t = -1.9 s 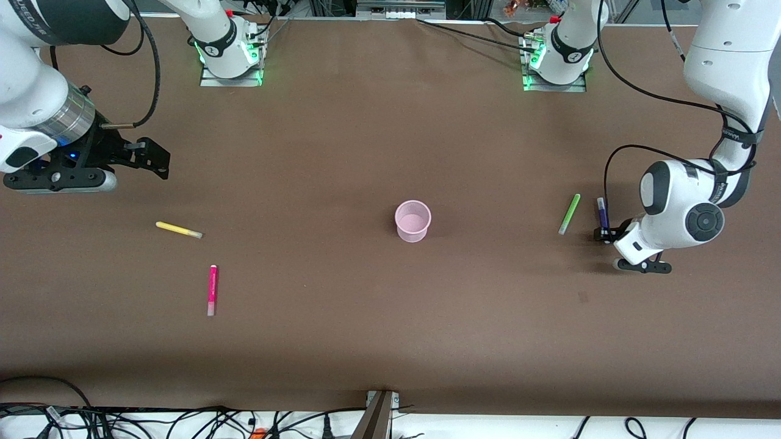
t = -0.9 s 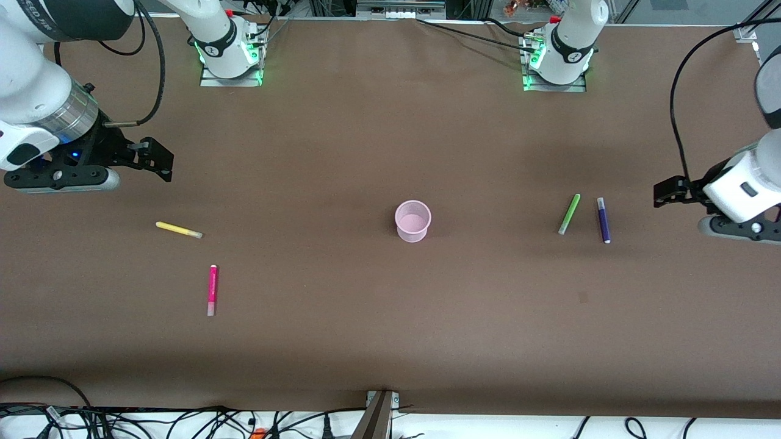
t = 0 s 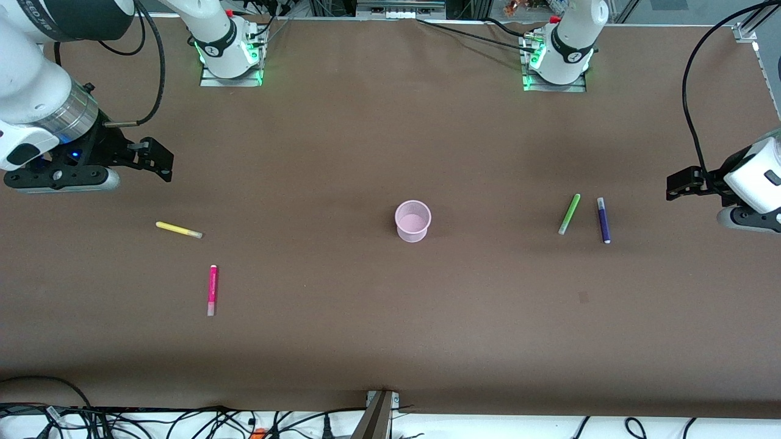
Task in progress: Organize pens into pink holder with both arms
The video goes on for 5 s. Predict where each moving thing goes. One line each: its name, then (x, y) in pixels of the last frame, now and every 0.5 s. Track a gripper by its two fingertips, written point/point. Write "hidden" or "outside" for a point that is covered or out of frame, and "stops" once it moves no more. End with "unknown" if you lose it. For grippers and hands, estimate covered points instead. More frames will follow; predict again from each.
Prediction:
purple pen: (603, 220) (603, 220) (603, 220) (603, 220) (603, 220) (603, 220) (603, 220) (603, 220) (608, 223) (611, 218) (565, 211)
robot's left gripper: (669, 195)/(719, 201) (669, 195)/(720, 201) (665, 194)/(714, 199) (652, 219)/(697, 224) (626, 239)/(666, 243) (600, 233)/(634, 236) (589, 228)/(619, 230) (598, 229)/(606, 230) (602, 232)/(608, 233) (612, 228)/(618, 230) (558, 211)/(563, 216)
robot's right gripper: (117, 180)/(167, 178) (117, 180)/(167, 178) (117, 180)/(167, 178) (118, 180)/(169, 178) (141, 191)/(189, 188) (175, 226)/(217, 223) (195, 255)/(230, 252) (198, 263)/(229, 260) (198, 271)/(223, 266) (201, 272)/(217, 269) (208, 271)/(214, 270)

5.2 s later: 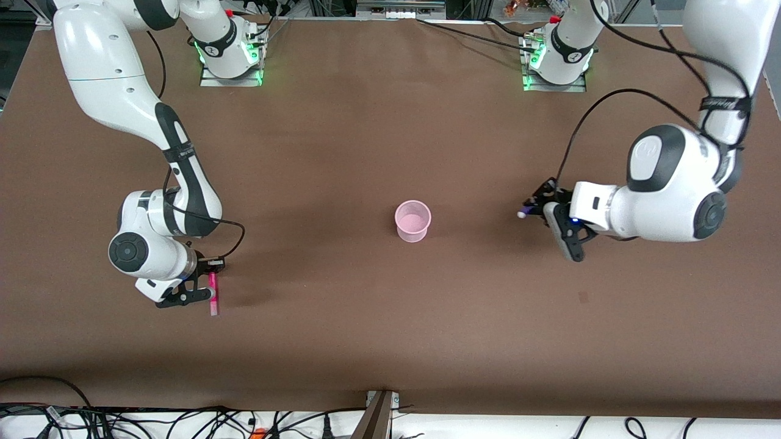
purple pen: (537, 209) (450, 213) (427, 209) (411, 210) (408, 220) (408, 221) (408, 221) (408, 221) hidden hidden hidden
pink pen: (214, 290) (205, 288) (199, 269) (204, 251) (232, 240) (253, 231) (286, 215) (332, 211) (406, 211) (424, 208) (424, 205)
robot's left gripper: (526, 203)/(528, 209) (439, 210)/(438, 217) (404, 202)/(403, 210) (403, 204)/(402, 211) (407, 195)/(401, 223) (432, 179)/(433, 217) (482, 180)/(497, 214) (538, 180)/(573, 204) (611, 169)/(661, 184) (665, 161)/(720, 166) (655, 147)/(709, 153)
robot's right gripper: (208, 271)/(214, 270) (200, 265)/(206, 264) (201, 248)/(208, 247) (191, 222)/(198, 222) (230, 209)/(238, 210) (257, 199)/(264, 201) (295, 185)/(301, 188) (341, 190)/(346, 196) (417, 203)/(420, 210) (441, 201)/(443, 207) (443, 195)/(444, 201)

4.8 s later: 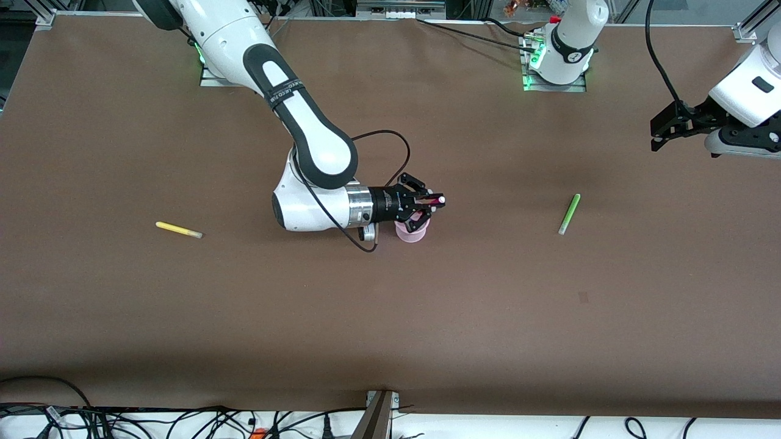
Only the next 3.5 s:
pink pen: (425, 205) (424, 205) (422, 207) (417, 217) stops
robot's left gripper: (655, 146)/(709, 153) (643, 142)/(694, 146) (641, 139)/(688, 140) (648, 140)/(697, 139) (654, 141)/(704, 140) (659, 126)/(710, 124) (631, 119)/(683, 121) (643, 121)/(694, 121)
robot's right gripper: (441, 196)/(443, 203) (439, 193)/(440, 200) (436, 193)/(438, 199) (431, 191)/(436, 207) (394, 186)/(407, 211) (321, 191)/(343, 212) (242, 180)/(271, 194) (162, 149)/(201, 148)

